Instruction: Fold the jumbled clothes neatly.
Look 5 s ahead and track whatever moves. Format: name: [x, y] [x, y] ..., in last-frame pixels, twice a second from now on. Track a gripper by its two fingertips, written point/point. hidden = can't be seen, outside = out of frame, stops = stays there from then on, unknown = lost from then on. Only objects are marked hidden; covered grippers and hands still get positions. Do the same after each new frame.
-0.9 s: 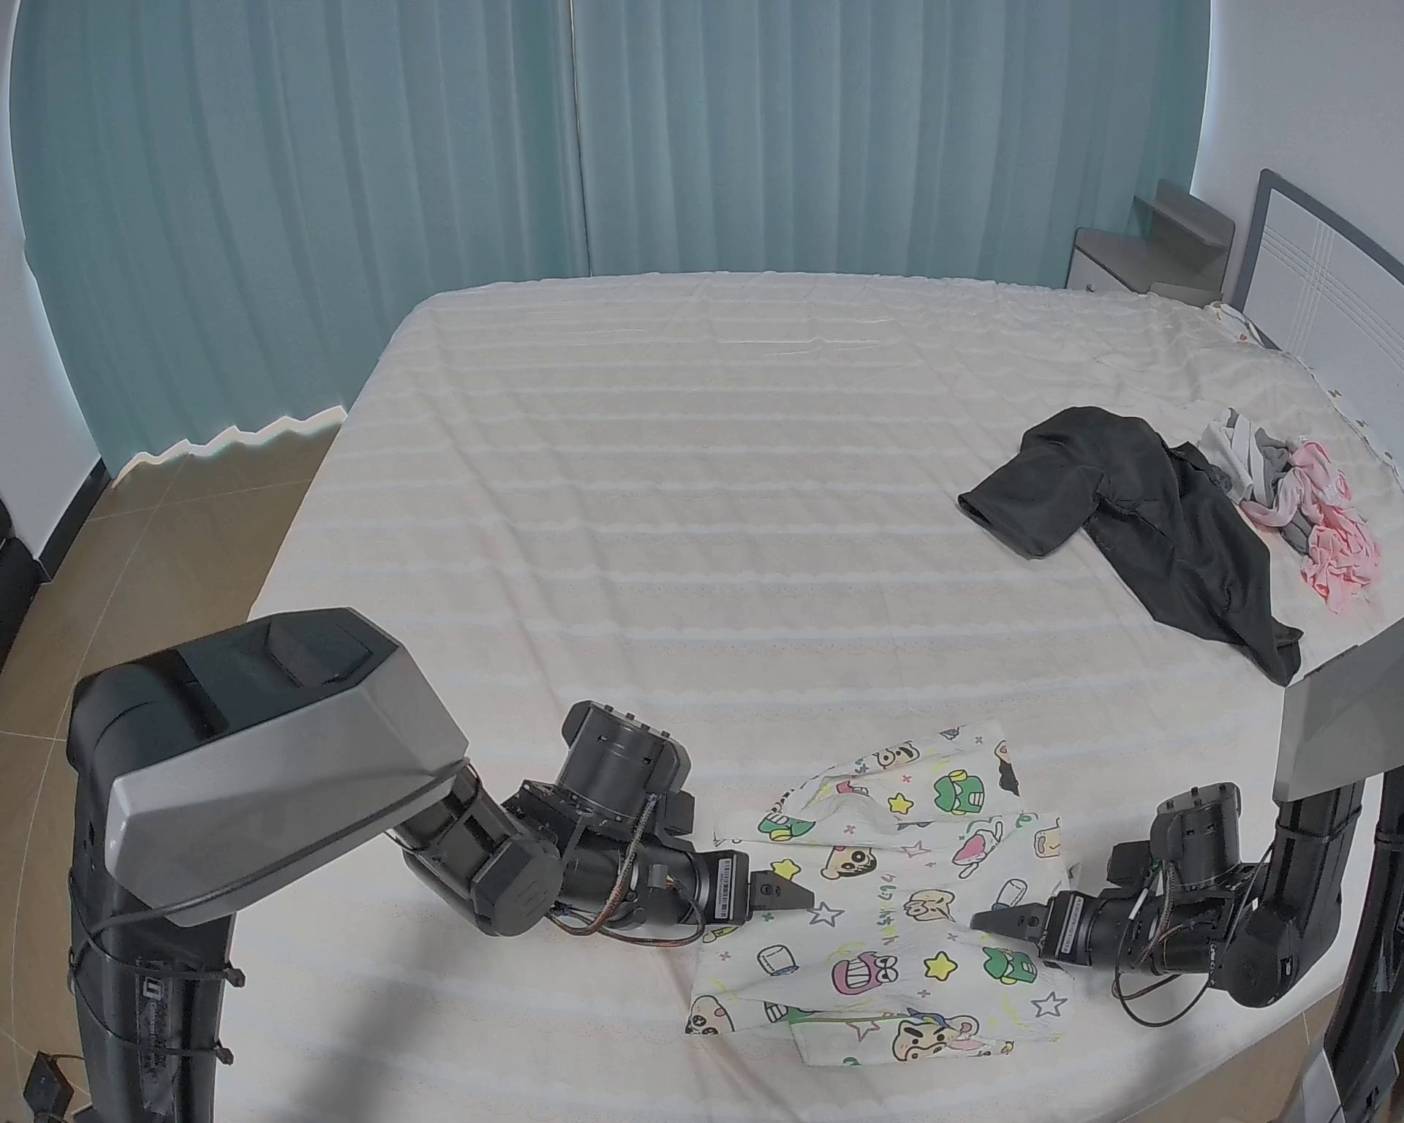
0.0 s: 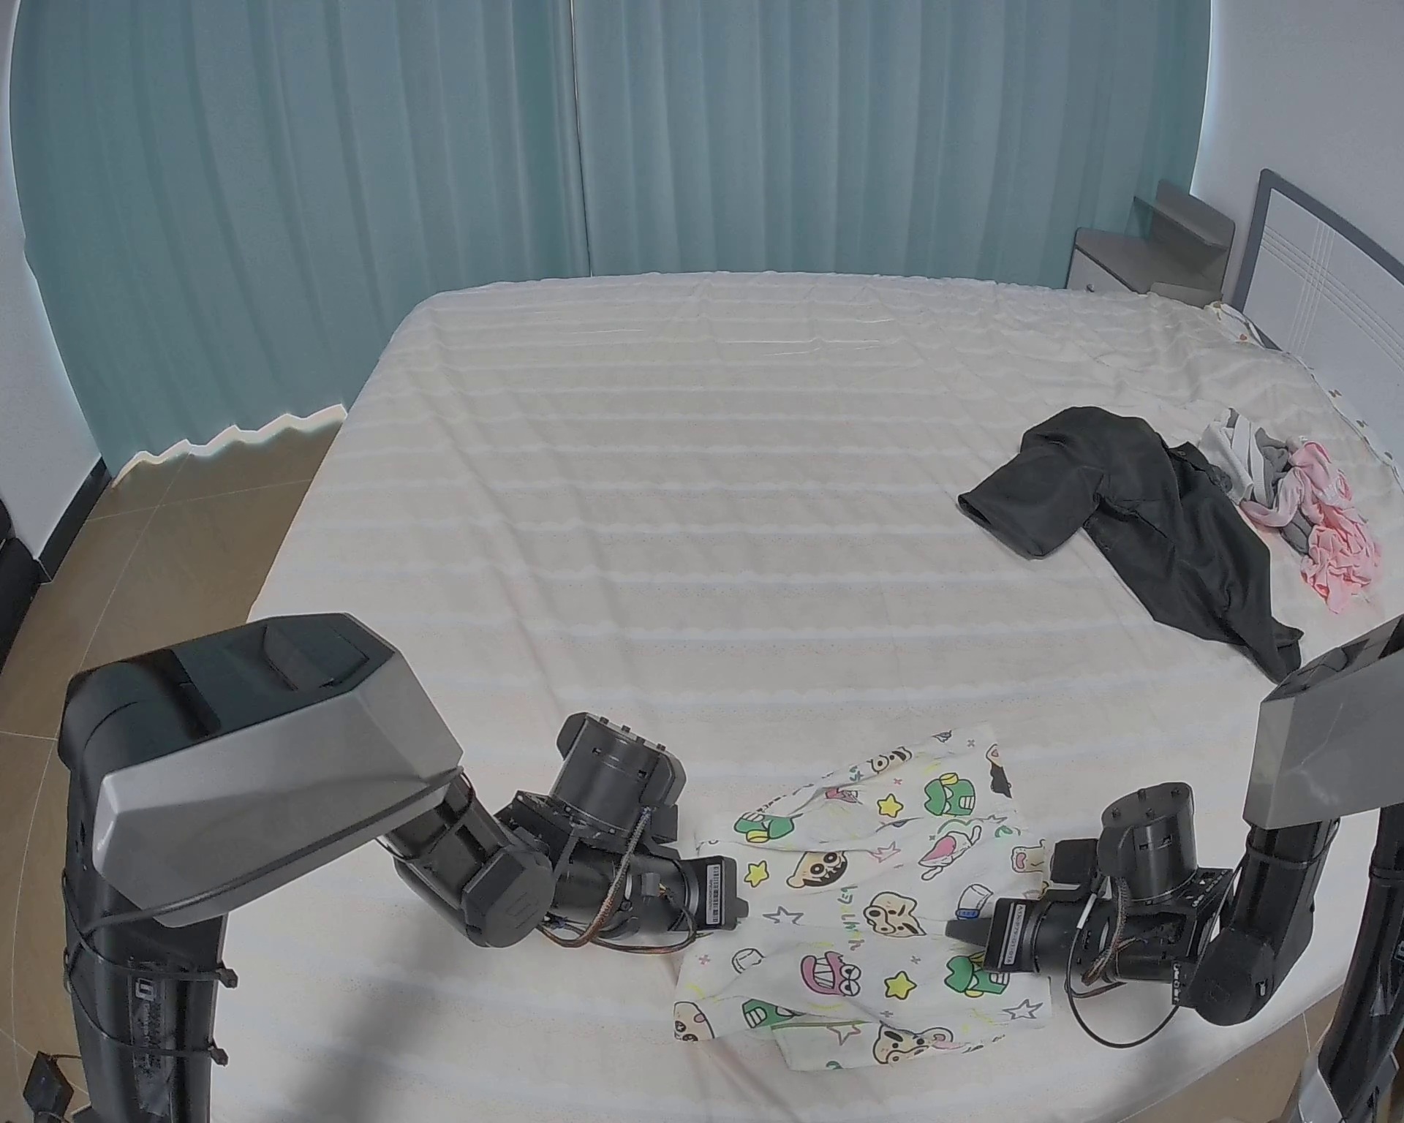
white cartoon print garment: [867, 906] [840, 903] [812, 901] [772, 899] [759, 904] [755, 908] [752, 901] [751, 877] [751, 854] [705, 844] [629, 844]
robot's left gripper: [732, 901]/[740, 900] [707, 890]/[715, 890] [665, 881]/[673, 880] [618, 889]/[626, 888] [601, 898]/[608, 897] [551, 919]/[644, 906] [517, 903]/[609, 876] [457, 924]/[547, 896] [388, 920]/[474, 890] [381, 914]/[462, 879] [407, 901]/[497, 869]
robot's right gripper: [951, 915]/[956, 916] [939, 899]/[944, 900] [911, 904]/[917, 904] [871, 889]/[877, 889] [856, 896]/[863, 896] [821, 906]/[913, 903] [921, 888]/[1007, 892] [1049, 855]/[1109, 887] [1114, 844]/[1162, 870] [1133, 846]/[1180, 865] [1158, 830]/[1203, 852]

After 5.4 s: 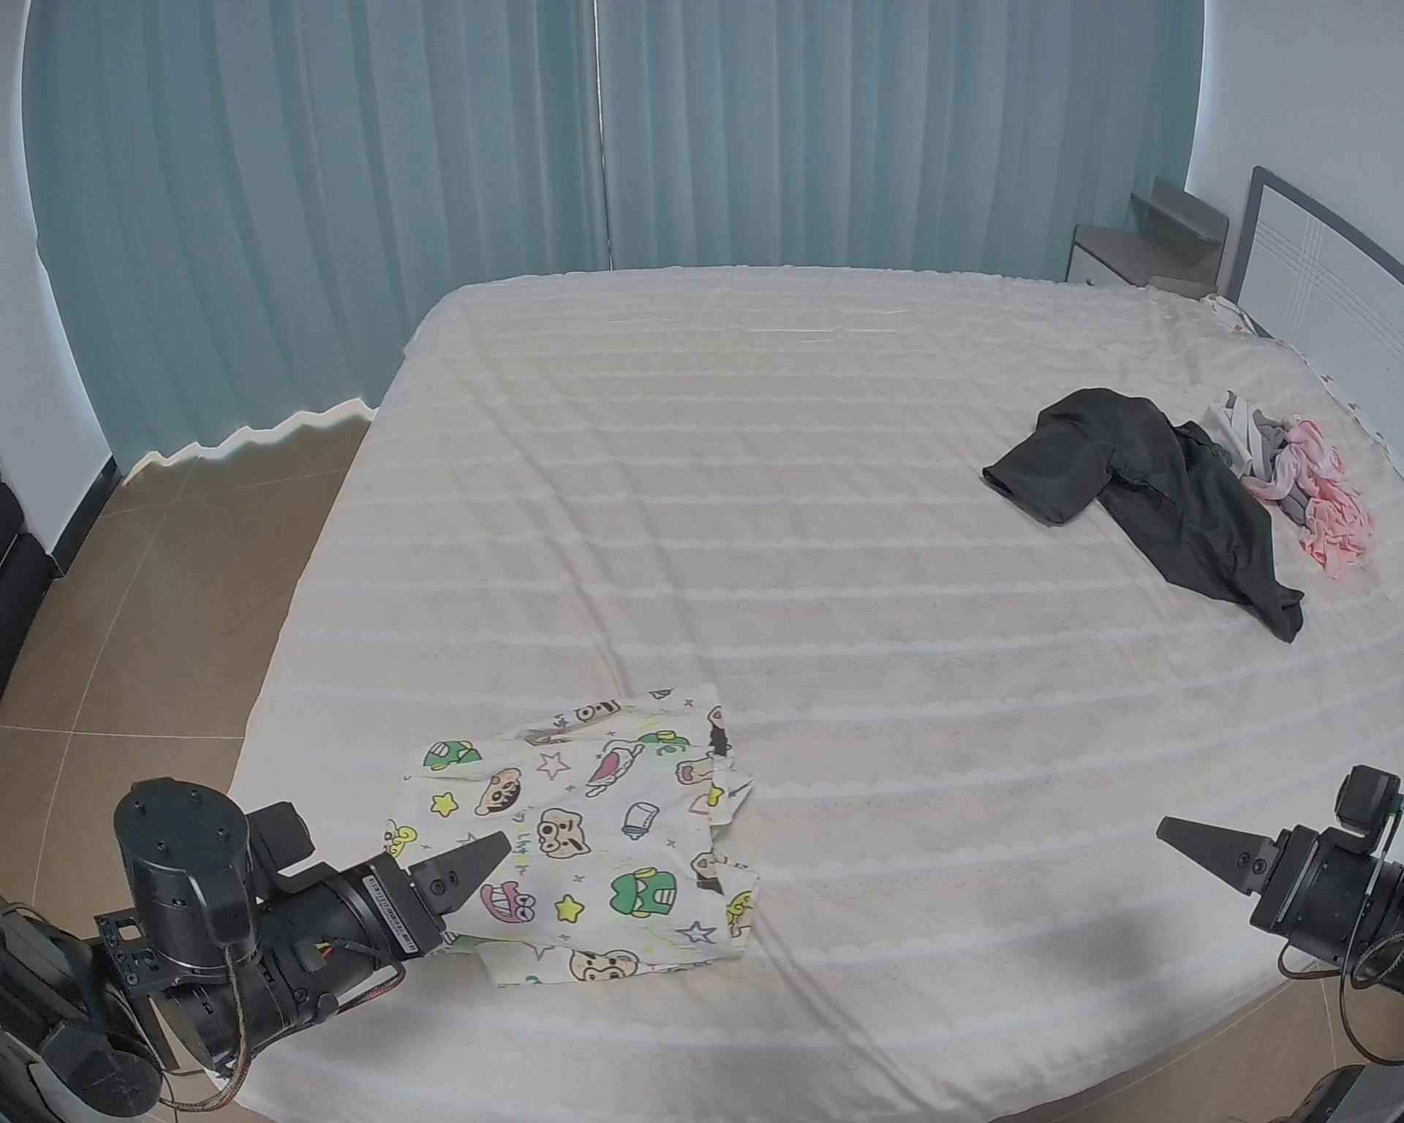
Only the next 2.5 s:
white cartoon print garment: [568, 844] [480, 838] [391, 831] [303, 825] stops
robot's left gripper: [404, 876]/[494, 839] [398, 873]/[489, 835] [394, 865]/[485, 825] [332, 825]/[419, 775] [177, 816]/[255, 768] outside/[37, 821]
robot's right gripper: [1171, 811]/[1213, 837] [1178, 799]/[1221, 829] [1192, 779]/[1237, 811] [1224, 785]/[1272, 807] [1294, 871]/[1353, 850] [1315, 919]/[1384, 871]

